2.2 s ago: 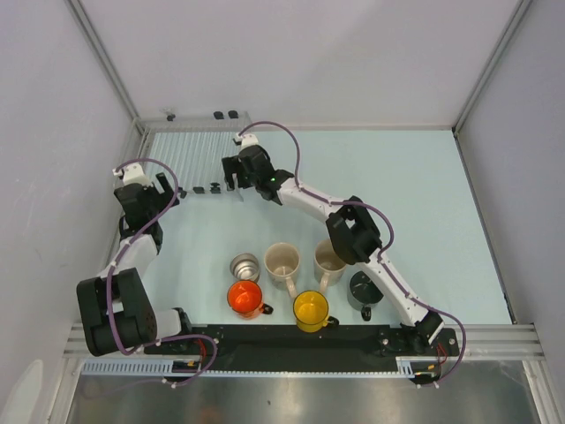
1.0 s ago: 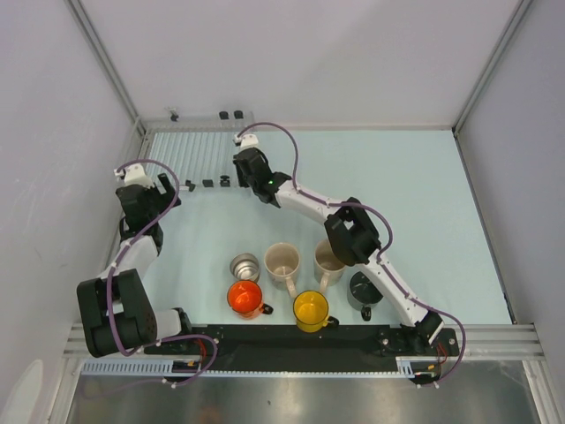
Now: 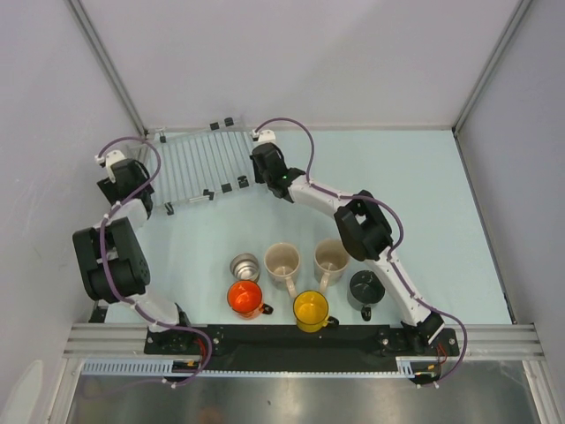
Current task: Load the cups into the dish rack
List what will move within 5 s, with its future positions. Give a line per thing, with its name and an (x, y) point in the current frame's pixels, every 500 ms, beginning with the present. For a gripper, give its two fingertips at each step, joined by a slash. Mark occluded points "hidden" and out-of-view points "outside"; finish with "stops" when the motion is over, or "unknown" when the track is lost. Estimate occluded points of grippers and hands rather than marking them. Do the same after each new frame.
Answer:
wire dish rack: (198, 166) (199, 165) (206, 165) (223, 170) (250, 176) (274, 192) (284, 200) (287, 204) (292, 206) stops
robot's left gripper: (117, 200)/(137, 188) (128, 191)/(132, 190) (139, 188)/(139, 188) (159, 186)/(160, 186) (187, 190)/(187, 190) (209, 199)/(209, 199) (213, 205)/(213, 205) (211, 214)/(220, 217) (218, 222)/(225, 226) (220, 221)/(227, 225) (212, 211)/(234, 223)
robot's right gripper: (259, 170)/(260, 170) (261, 171)/(262, 170) (268, 172)/(270, 171) (292, 186)/(293, 186) (323, 198)/(324, 198) (337, 220)/(352, 220) (343, 189)/(359, 190) (352, 191)/(354, 191) (357, 191)/(360, 191) (357, 184)/(365, 185) (352, 177)/(370, 178)

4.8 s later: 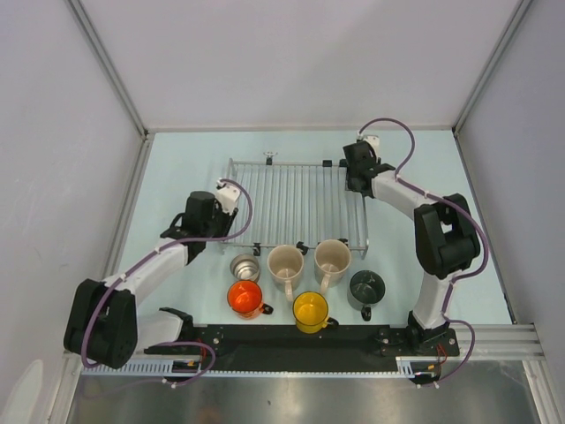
cream mug with red pattern: (286, 266) (286, 266) (286, 266) (286, 266) (286, 266) (286, 266) (286, 266) (287, 264) (288, 258) (284, 236) (282, 217)
robot's left gripper: (220, 220)/(230, 225) (201, 205)/(226, 219) (184, 217)/(201, 223) (170, 212)/(204, 220) (169, 216)/(203, 223) (168, 216)/(202, 223) (168, 216)/(202, 223) (168, 216)/(201, 223) (167, 204)/(202, 211) (204, 186)/(233, 204) (222, 202)/(238, 219)
robot's right gripper: (355, 184)/(368, 185) (342, 165)/(362, 166) (320, 223)/(320, 223) (295, 240)/(325, 224) (263, 270)/(284, 250) (261, 276)/(280, 256) (266, 275)/(278, 263) (272, 267)/(275, 264) (272, 259)/(275, 256) (293, 241)/(294, 238) (294, 210)/(295, 207)

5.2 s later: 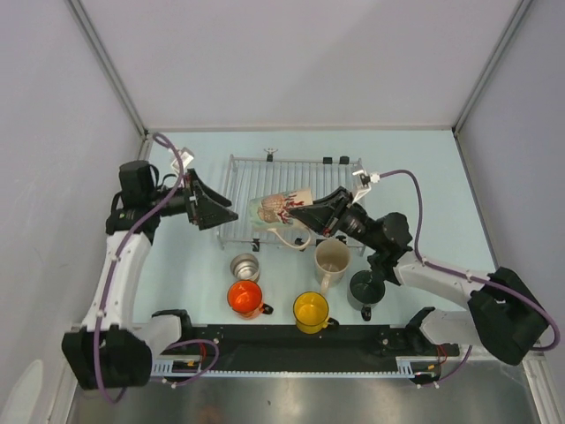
cream mug with red pattern: (282, 212) (273, 210) (273, 208) (274, 208) (264, 210) (259, 213) (256, 208) (245, 200) (248, 187) (249, 168) (252, 178)
robot's left gripper: (231, 203)/(237, 214) (244, 209)/(245, 219) (248, 210)/(251, 222) (251, 212)/(254, 224) (253, 211)/(254, 223) (252, 209)/(253, 220) (249, 204)/(252, 211) (234, 196)/(239, 199) (233, 182)/(249, 189) (237, 158)/(257, 169) (242, 168)/(260, 182)
robot's right gripper: (291, 208)/(291, 206) (282, 203)/(282, 202) (283, 203)/(283, 202) (283, 203)/(283, 202) (268, 207)/(268, 206) (266, 207)/(266, 206) (269, 201)/(269, 200) (284, 188)/(286, 189) (289, 180)/(292, 178) (300, 194)/(308, 190) (307, 208)/(316, 204)

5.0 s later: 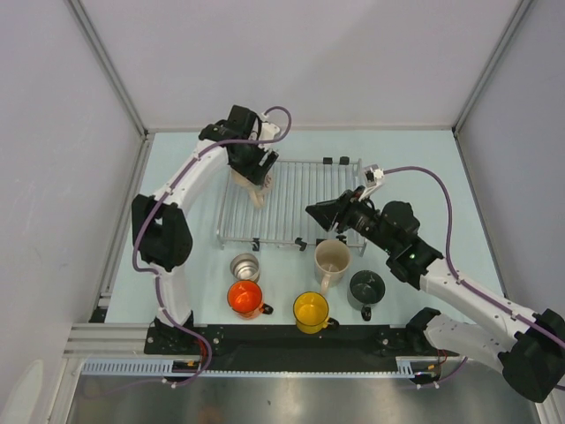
cream mug with blue pattern: (331, 261) (331, 261) (331, 261) (331, 261) (331, 261) (331, 261) (331, 261) (330, 260) (324, 236) (315, 225) (308, 222)
robot's left gripper: (242, 168)/(261, 182) (244, 160)/(266, 178) (245, 156)/(267, 173) (226, 144)/(252, 159) (224, 181)/(250, 202) (229, 207)/(252, 229) (233, 208)/(255, 230) (232, 206)/(254, 228) (237, 196)/(259, 219) (276, 206)/(285, 223) (274, 210)/(277, 222)
robot's right gripper: (307, 207)/(316, 204) (307, 218)/(316, 215) (307, 223)/(317, 220) (309, 225)/(321, 221) (290, 237)/(306, 228) (304, 257)/(320, 248) (305, 268)/(318, 260) (314, 263)/(317, 262) (309, 242)/(312, 240) (331, 217)/(332, 216) (317, 219)/(317, 218)

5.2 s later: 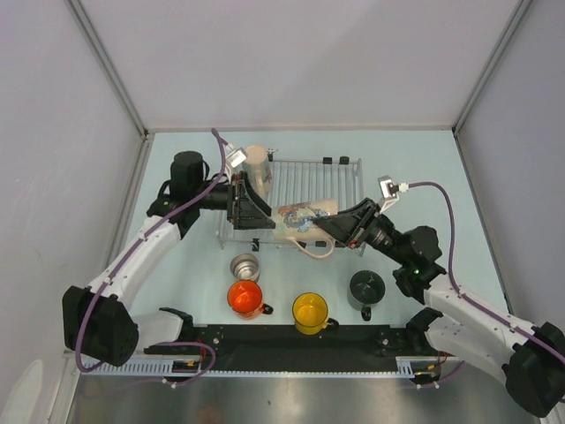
cream mug with blue pattern: (305, 222) (295, 222) (289, 218) (288, 218) (292, 213) (308, 201) (324, 186) (327, 176) (326, 180) (324, 188) (323, 202)
robot's left gripper: (274, 213)/(275, 224) (277, 224)/(278, 232) (277, 218)/(277, 226) (275, 211)/(276, 220) (271, 210)/(278, 218) (287, 189)/(303, 201) (306, 175)/(324, 188) (316, 158)/(333, 174) (319, 161)/(338, 181) (325, 156)/(344, 177) (318, 171)/(331, 187)
robot's right gripper: (315, 218)/(315, 217) (302, 217)/(302, 216) (297, 215)/(297, 214) (300, 213)/(300, 211) (324, 209)/(328, 206) (333, 209)/(340, 207) (338, 217)/(345, 214) (335, 223)/(340, 220) stops

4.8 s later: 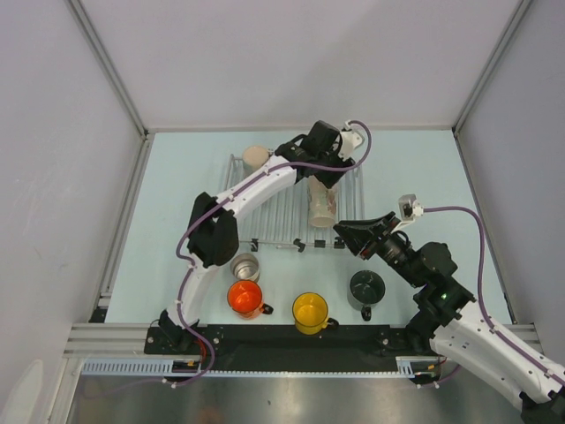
cream mug with blue pattern: (322, 202) (323, 202) (325, 201) (325, 204) (324, 217) (318, 221) (318, 223) (318, 223) (318, 223) (319, 222) (319, 217)
robot's left gripper: (326, 167)/(338, 181) (317, 172)/(324, 180) (308, 161)/(325, 177) (324, 177)/(336, 192) (330, 191)/(332, 194) (318, 193)/(324, 204) (316, 197)/(316, 197) (305, 209)/(305, 209) (299, 192)/(299, 192) (292, 202)/(292, 202) (277, 218)/(277, 218)
robot's right gripper: (334, 225)/(339, 222) (327, 224)/(335, 222) (330, 224)/(338, 222) (330, 224)/(337, 222) (329, 225)/(337, 223) (333, 221)/(341, 220) (335, 220)/(342, 219) (336, 219)/(344, 218) (304, 238)/(330, 229) (305, 238)/(334, 227) (308, 227)/(337, 219)

